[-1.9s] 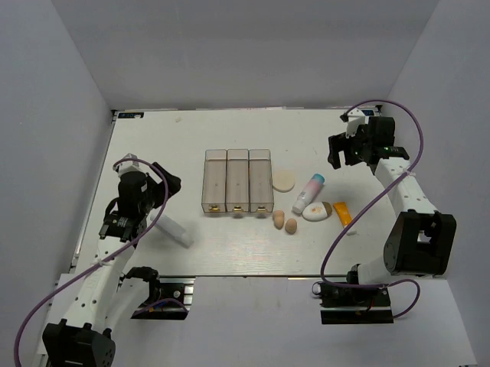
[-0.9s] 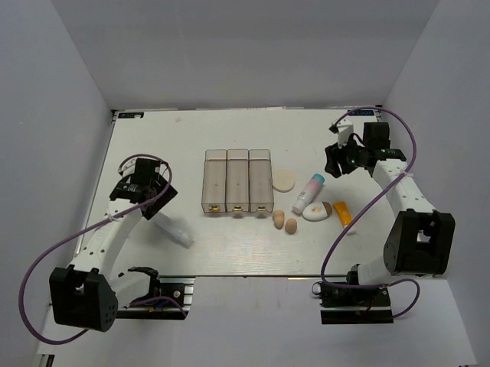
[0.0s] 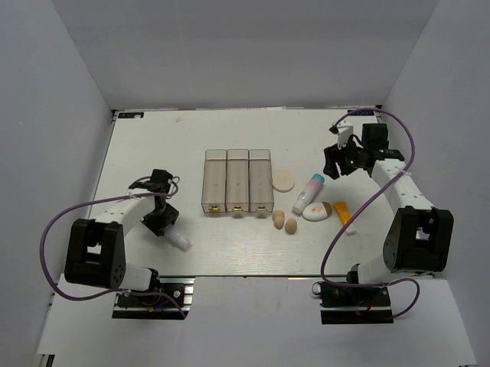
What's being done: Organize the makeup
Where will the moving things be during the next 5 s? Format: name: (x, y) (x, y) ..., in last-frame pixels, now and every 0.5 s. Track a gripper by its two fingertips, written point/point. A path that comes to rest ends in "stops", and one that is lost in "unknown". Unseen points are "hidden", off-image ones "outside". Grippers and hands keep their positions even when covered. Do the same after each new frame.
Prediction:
white cylindrical bottle: (172, 232) (179, 197) (201, 177) (213, 170) (215, 176) (217, 181) stops
pink and white bottle with teal cap: (309, 193) (309, 193) (309, 193) (309, 193) (309, 193) (309, 193) (309, 193) (309, 193) (309, 195) (308, 186) (296, 167)
robot's left gripper: (162, 234)/(171, 224) (173, 203)/(183, 196) (205, 162)/(215, 160) (212, 165)/(222, 164) (211, 167)/(224, 166) (212, 163)/(224, 162) (202, 167)/(216, 165) (195, 180)/(210, 177) stops
robot's right gripper: (324, 171)/(338, 163) (330, 168)/(332, 167) (329, 169)/(330, 168) (327, 173)/(332, 170) (327, 173)/(332, 170) (325, 174)/(330, 171) (323, 191)/(323, 179) (318, 194)/(311, 178) (314, 202)/(305, 188) (311, 190)/(305, 180) (303, 173)/(299, 161)

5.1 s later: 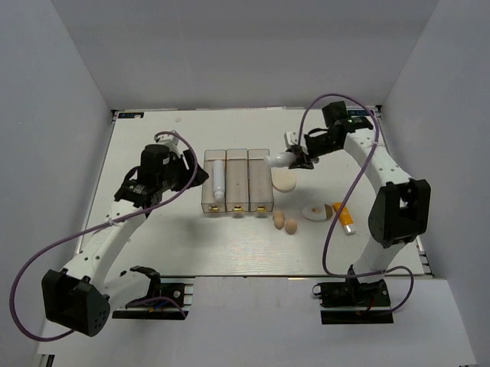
pink and white bottle with teal cap: (289, 159) (230, 159) (209, 153) (212, 164) (212, 174) (209, 178) stops
robot's left gripper: (192, 178)/(207, 175) (177, 167)/(193, 163) (171, 175)/(187, 169) (172, 176)/(188, 169) (172, 176)/(188, 169) (181, 170)/(190, 167) (213, 167)/(213, 167) (245, 180)/(256, 178) (261, 191)/(276, 192) (256, 192)/(272, 192) (246, 193)/(264, 193)
robot's right gripper: (287, 168)/(284, 154) (225, 166)/(231, 158) (200, 157)/(211, 158) (207, 171)/(218, 173) (204, 171)/(219, 174) (211, 165)/(211, 165) (271, 143)/(275, 141) (304, 171)/(316, 167) (314, 214)/(318, 195) (319, 221)/(319, 200) (318, 221)/(317, 200)

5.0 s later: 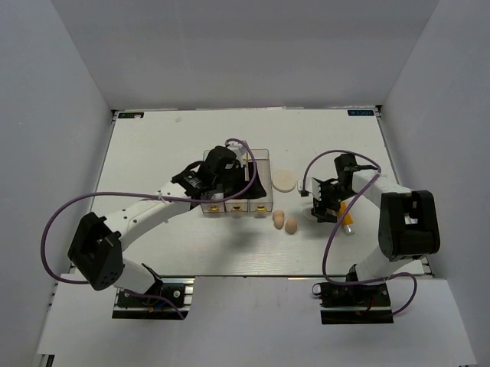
white oval bottle with brown cap: (317, 212) (308, 198) (289, 173) (262, 172) (235, 172) (230, 179) (235, 190) (237, 196) stops
robot's left gripper: (247, 193)/(265, 193) (238, 189)/(257, 189) (221, 182)/(240, 180) (208, 181)/(227, 177) (204, 185)/(224, 180) (204, 186)/(224, 181) (204, 185)/(224, 180) (218, 187)/(237, 184) (225, 189)/(243, 187) (224, 191)/(242, 189) (223, 192)/(241, 190)
robot's right gripper: (318, 221)/(317, 200) (316, 220)/(315, 204) (286, 181)/(287, 164) (231, 172)/(236, 161) (221, 178)/(225, 168) (224, 182)/(228, 171) (229, 174)/(233, 165) (297, 170)/(300, 168) (340, 214)/(357, 206) (339, 224)/(354, 219) (341, 220)/(347, 218)

